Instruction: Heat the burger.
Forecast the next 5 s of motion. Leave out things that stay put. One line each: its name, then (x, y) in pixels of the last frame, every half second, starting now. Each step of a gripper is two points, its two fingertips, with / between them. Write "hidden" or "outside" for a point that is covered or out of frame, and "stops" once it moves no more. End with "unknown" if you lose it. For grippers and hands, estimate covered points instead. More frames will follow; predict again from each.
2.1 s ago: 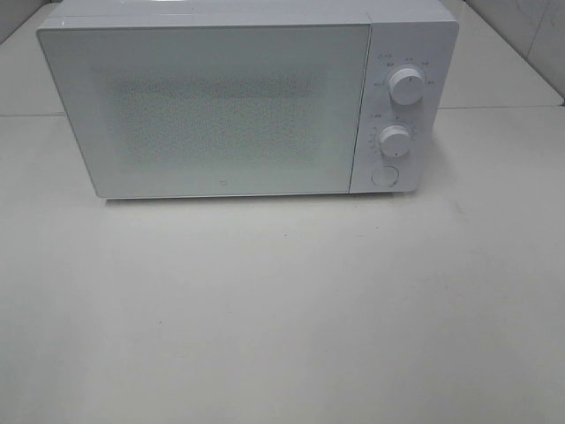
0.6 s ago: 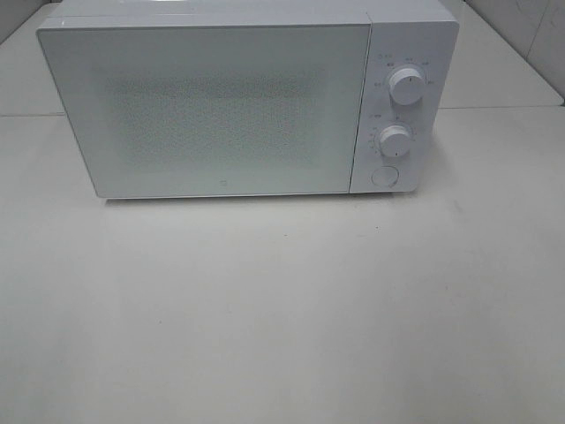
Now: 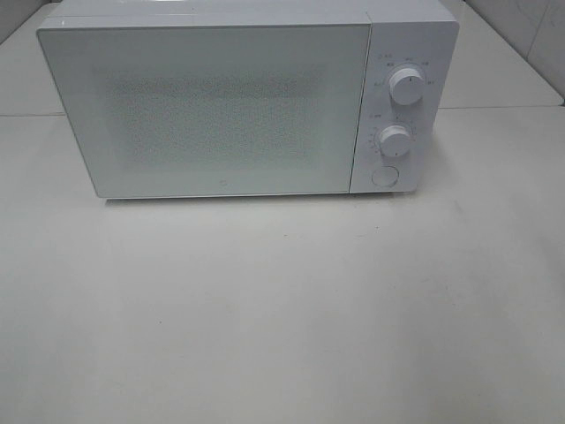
black robot gripper: outside outside outside (482, 155)/(483, 160) (433, 190)/(433, 196) (413, 197)/(413, 203) (400, 188)/(400, 194) (388, 180)/(388, 185) (382, 175)/(382, 180) stops

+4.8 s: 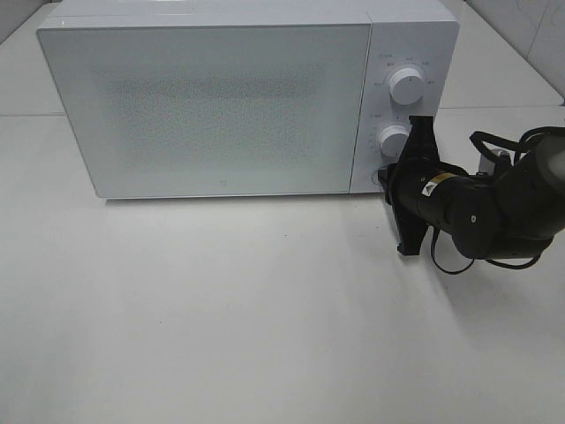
white microwave door: (215, 111) (215, 111) (215, 111) (194, 149) (167, 180) (138, 196) (134, 198) stops
black robot gripper: (380, 171)/(380, 177) (384, 172)/(384, 178) (381, 170)/(381, 176) (380, 171)/(380, 176) (378, 171)/(378, 176) (378, 170)/(378, 175) (379, 170)/(379, 176) (377, 172)/(378, 178) (375, 175)/(377, 180) (391, 189)/(394, 194) (419, 206)/(423, 210)

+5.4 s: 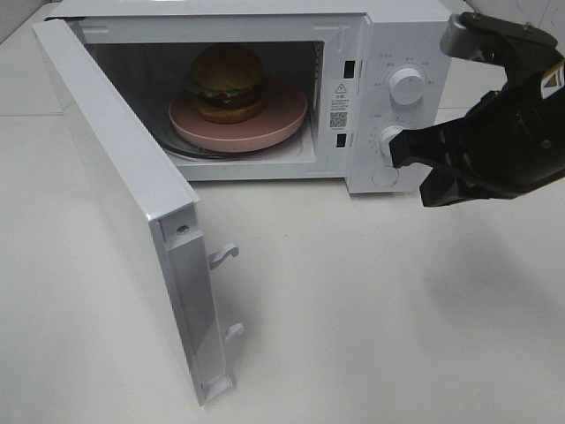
black robot gripper: (423, 202)/(427, 205) (422, 174)/(426, 179) (458, 169)/(461, 175) (462, 171)/(465, 179) (406, 184)/(408, 197) (345, 175)/(348, 202) (299, 155)/(304, 189) (266, 140)/(272, 177) (244, 134)/(250, 171) (233, 132)/(238, 172) (239, 129)/(243, 167)

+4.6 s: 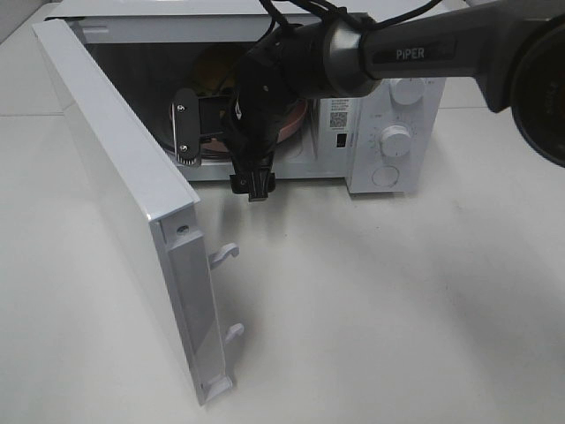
burger: (227, 84) (227, 84) (228, 85) (231, 89) (230, 97) (226, 104) (222, 100) (226, 97) (256, 113) (305, 130) (350, 132)
pink plate: (238, 113) (239, 113) (240, 116) (241, 120) (242, 128) (241, 137) (239, 136) (244, 136) (274, 154) (321, 176) (365, 187)
black robot gripper: (231, 132)/(236, 172) (240, 131)/(244, 163) (243, 139)/(245, 151) (245, 146)/(246, 153) (252, 154)/(253, 161) (259, 163)/(261, 170) (268, 162)/(270, 169) (283, 162)/(286, 169) (320, 179)/(323, 187) (373, 203)/(376, 211) (424, 216)/(426, 224)

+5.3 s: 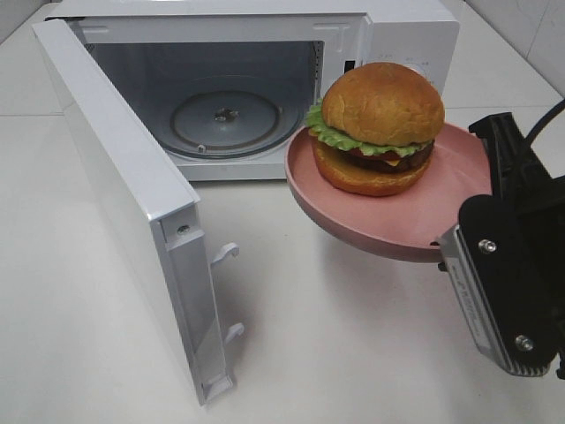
burger: (377, 129) (470, 127) (544, 125) hidden hidden hidden hidden hidden hidden hidden hidden
pink plate: (392, 188) (476, 180) (548, 170) (563, 159) hidden hidden hidden hidden hidden (563, 293) (563, 293)
black robot gripper: (456, 219)/(458, 228) (516, 210)/(518, 219) (563, 203)/(563, 212) outside (563, 256)/(563, 263) (563, 269)/(563, 276) (563, 284)/(563, 291) (563, 287)/(563, 294) (563, 282)/(563, 306) (563, 270)/(551, 301) (563, 267)/(545, 292)

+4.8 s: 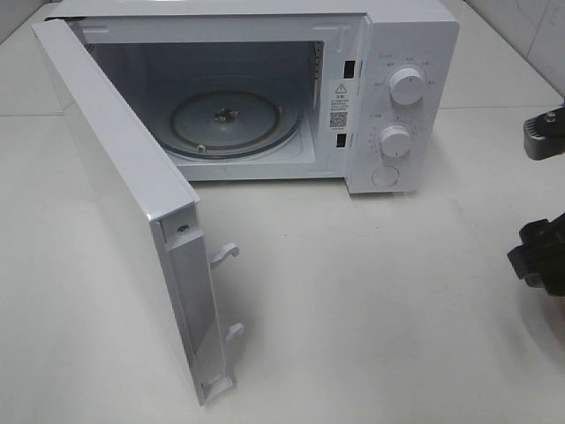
black robot gripper: (562, 259)/(532, 283) (563, 278)/(563, 305) outside outside outside outside outside outside outside outside outside

